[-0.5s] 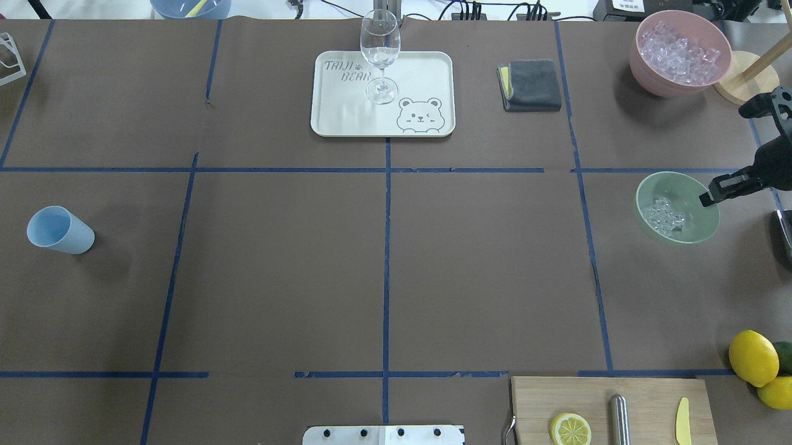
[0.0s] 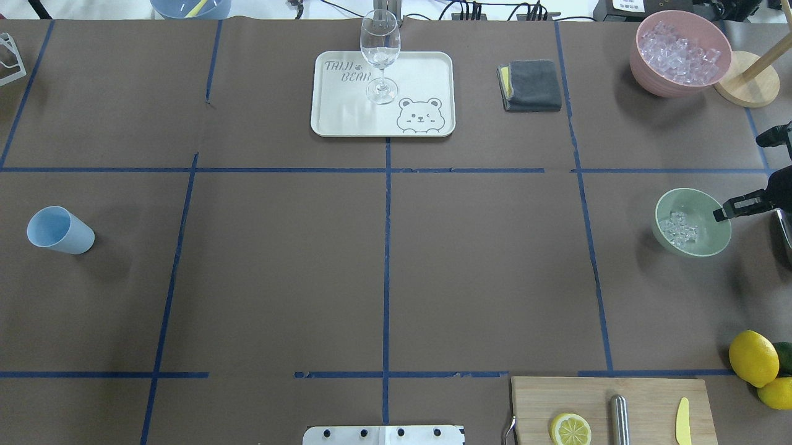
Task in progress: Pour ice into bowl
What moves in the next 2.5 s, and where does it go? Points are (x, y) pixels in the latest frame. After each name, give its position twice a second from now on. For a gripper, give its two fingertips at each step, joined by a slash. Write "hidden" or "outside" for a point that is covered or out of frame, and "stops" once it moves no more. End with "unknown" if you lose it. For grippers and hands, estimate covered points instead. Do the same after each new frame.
robot's right gripper: (715, 216)/(717, 216) (703, 218)/(706, 218) (721, 199)/(754, 193) outside outside outside

